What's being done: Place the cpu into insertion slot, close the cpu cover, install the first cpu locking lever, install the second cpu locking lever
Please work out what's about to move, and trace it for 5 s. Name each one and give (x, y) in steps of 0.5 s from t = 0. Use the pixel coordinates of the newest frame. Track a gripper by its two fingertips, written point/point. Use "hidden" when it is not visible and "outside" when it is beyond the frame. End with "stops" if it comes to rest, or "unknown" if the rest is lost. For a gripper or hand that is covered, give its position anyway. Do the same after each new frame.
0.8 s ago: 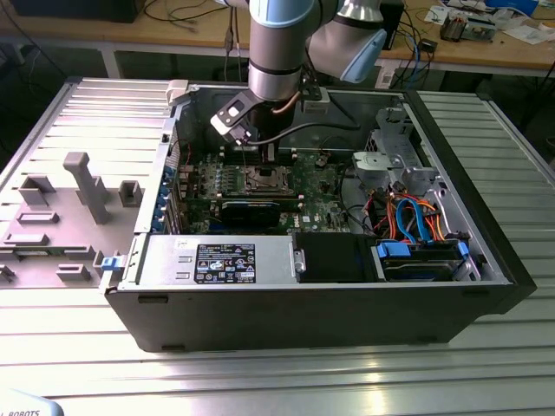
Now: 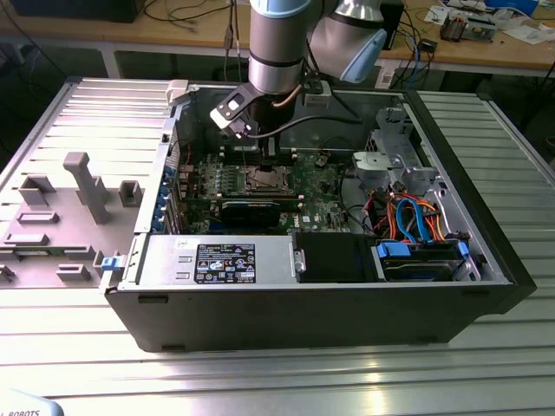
gripper: (265, 170)/(265, 170) (266, 168)/(266, 168) (266, 165)/(266, 165) (266, 162)/(266, 162) (266, 158)/(266, 158) stops

